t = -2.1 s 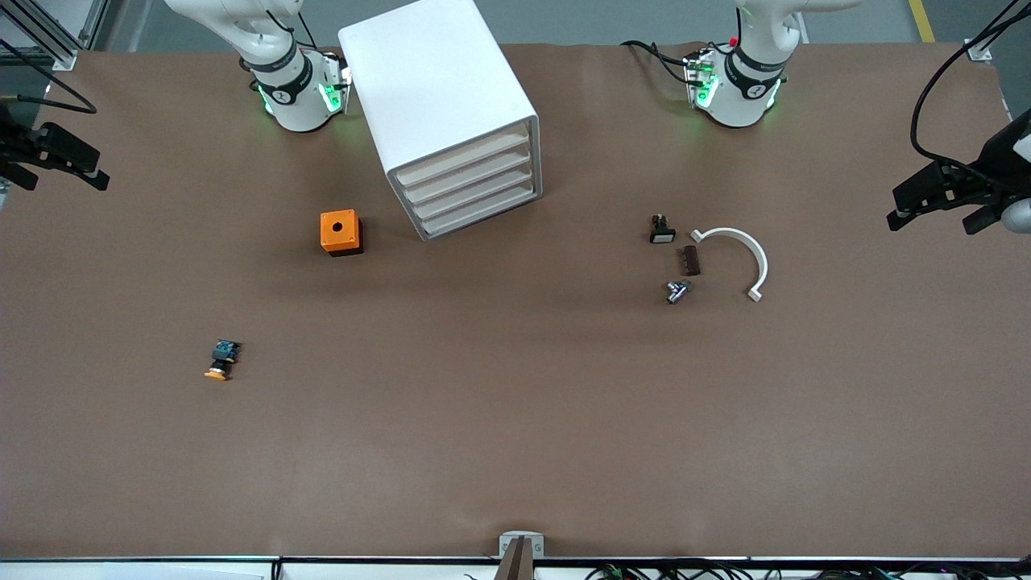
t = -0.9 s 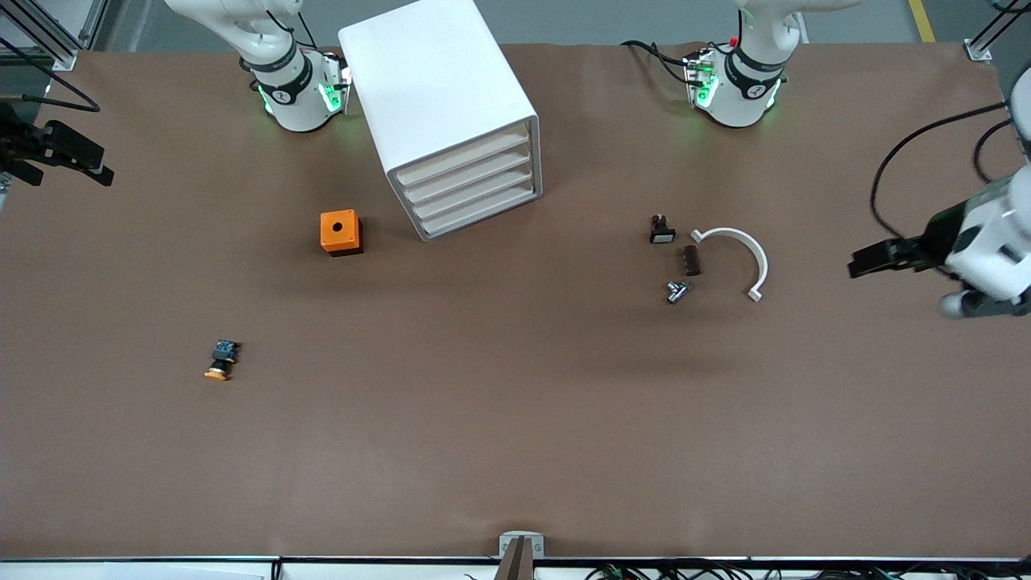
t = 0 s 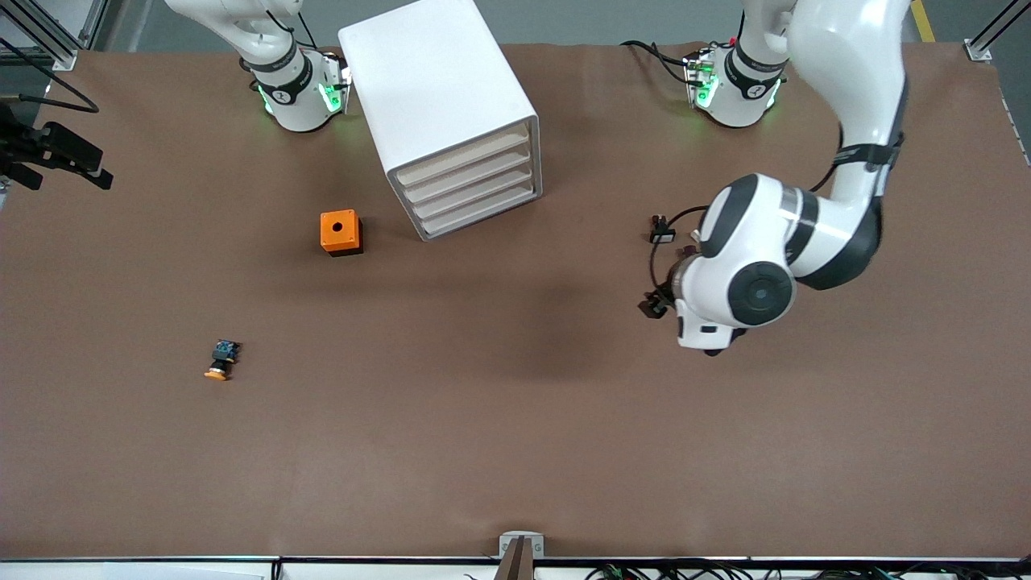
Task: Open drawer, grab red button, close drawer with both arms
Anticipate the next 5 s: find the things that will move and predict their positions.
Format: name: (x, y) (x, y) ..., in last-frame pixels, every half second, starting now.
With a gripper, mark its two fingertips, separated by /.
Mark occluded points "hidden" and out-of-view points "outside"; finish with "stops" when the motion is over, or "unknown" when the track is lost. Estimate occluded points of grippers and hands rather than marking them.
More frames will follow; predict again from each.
white drawer: (443, 119) (443, 119) (443, 119) (443, 119) (443, 119) (443, 119) (447, 127) (453, 141) (459, 155) (475, 187) (482, 200)
red push button: hidden hidden hidden hidden hidden hidden hidden hidden (487, 161) (504, 195) (511, 208)
robot's left gripper: (652, 296)/(689, 262) (576, 283)/(599, 242) (540, 256)/(546, 213) (521, 237)/(522, 201) (514, 207)/(514, 189) (513, 173)/(513, 156) (508, 155)/(507, 145) (507, 150)/(507, 147) (518, 168)/(517, 165) (536, 205)/(536, 203) (542, 219)/(541, 215)
robot's right gripper: (43, 184)/(109, 184) (41, 185)/(107, 184) (41, 186)/(107, 184) (41, 186)/(107, 185) (43, 187)/(109, 185) (43, 186)/(109, 185) (43, 186)/(109, 185) (43, 187)/(109, 185) (64, 206)/(126, 204) (71, 228)/(132, 226) (80, 247)/(139, 247)

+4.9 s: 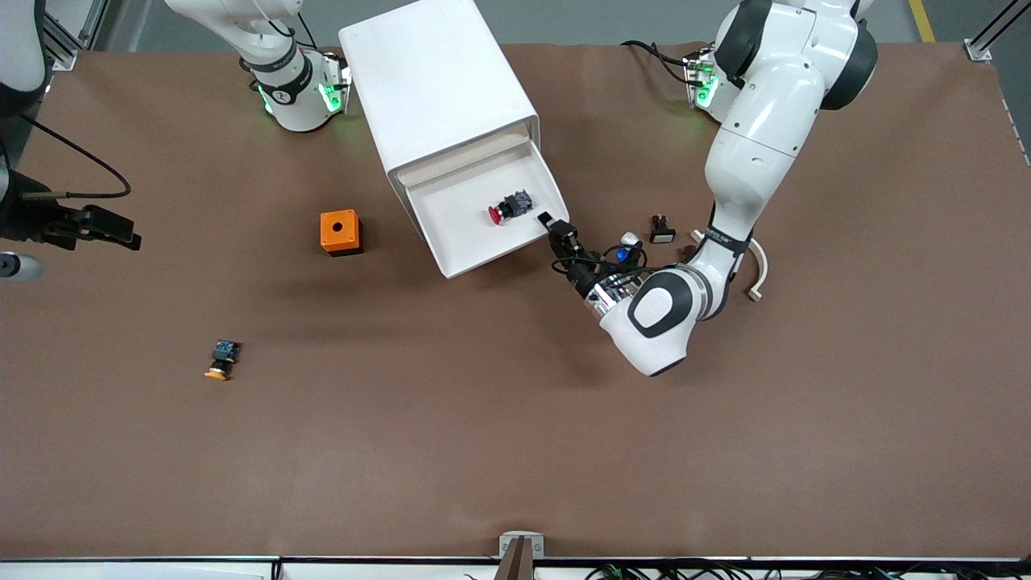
robot's left gripper: (541, 218)/(541, 214) (546, 236)/(547, 219) (548, 279)/(564, 242) (565, 313)/(591, 273) (576, 342)/(606, 306) (583, 352)/(615, 319) stops
robot's right gripper: (78, 244)/(137, 244) (91, 251)/(148, 254) (135, 240)/(188, 253) (196, 224)/(242, 251) (265, 208)/(308, 242) (354, 191)/(390, 228) (408, 181)/(441, 218) (451, 181)/(479, 219) (480, 183)/(506, 219) (493, 186)/(517, 222) (499, 190)/(523, 225)

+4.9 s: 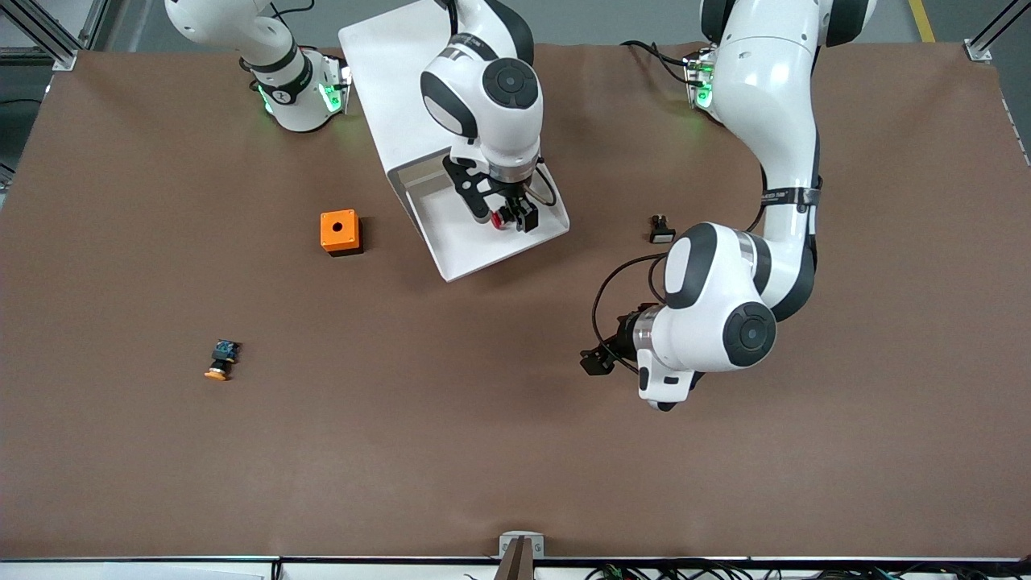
red push button: (512, 213) (513, 213) (513, 213) (514, 213) (513, 216) (513, 218) (507, 223) (497, 229) (466, 243) (408, 267) (350, 292)
robot's left gripper: (585, 355)/(618, 323) (585, 355)/(619, 323) (587, 355)/(620, 323) (586, 355)/(620, 323) (584, 354)/(617, 322) (588, 356)/(622, 324) (597, 354)/(636, 325) (577, 339)/(618, 313) (559, 326)/(601, 302) (539, 309)/(581, 288) (532, 298)/(574, 278)
robot's right gripper: (497, 189)/(521, 224) (502, 192)/(524, 226) (504, 193)/(526, 226) (506, 195)/(527, 227) (508, 198)/(527, 227) (510, 203)/(525, 226) (513, 208)/(523, 223) (509, 212)/(520, 228) (472, 224)/(486, 240) (413, 235)/(430, 249) (352, 264)/(372, 275)

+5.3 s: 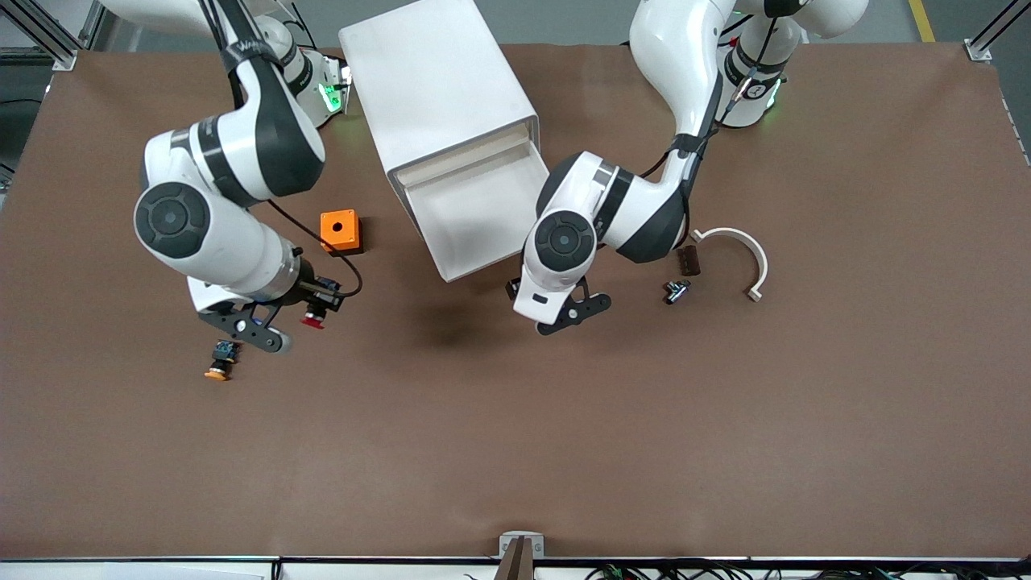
white drawer: (483, 203) (481, 199) (475, 186) (463, 161) (452, 139) (445, 122) stops
red push button: (317, 306) (298, 332) (281, 351) (266, 361) (262, 363) (266, 362) (270, 360) (274, 359) stops
robot's left gripper: (524, 289)/(566, 271) (507, 272)/(550, 256) (488, 250)/(530, 238) (470, 230)/(512, 219) (453, 207)/(495, 199) (449, 197)/(491, 189) (451, 199)/(493, 191) (481, 249)/(523, 233) (523, 288)/(564, 266) (549, 307)/(588, 282) (653, 318)/(699, 299)
robot's right gripper: (316, 293)/(336, 302) (295, 320)/(315, 327) (279, 341)/(298, 347) (263, 350)/(282, 355) (258, 355)/(276, 360) (262, 355)/(280, 360) (264, 353)/(281, 357) (269, 352)/(287, 356) (263, 350)/(290, 357) (254, 348)/(295, 357) (247, 345)/(289, 352)

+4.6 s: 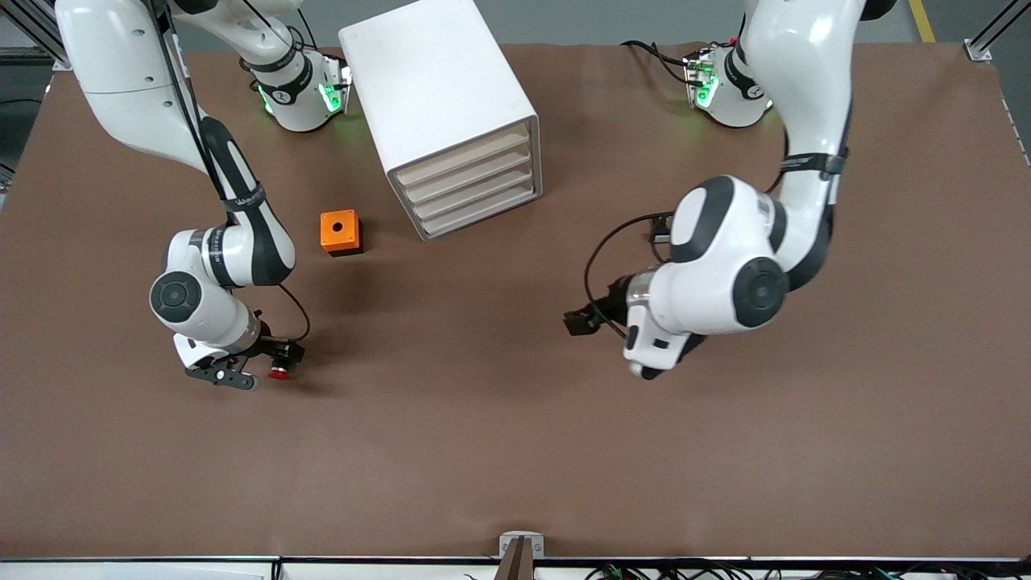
robot's left gripper: (569, 318)/(609, 292) (694, 312)/(743, 297) (820, 278)/(875, 273) (853, 238)/(910, 238) (856, 228)/(917, 229) (868, 234)/(932, 236) (896, 236)/(964, 238) (905, 238)/(974, 240) (894, 243)/(963, 245) stops
robot's right gripper: (254, 348)/(295, 357) (235, 342)/(279, 348) (160, 326)/(210, 330) (112, 304)/(167, 308) (80, 266)/(139, 271) (60, 254)/(122, 258) (60, 254)/(122, 258) (53, 252)/(116, 257) (51, 231)/(115, 235) (34, 214)/(100, 217) (33, 198)/(100, 201)

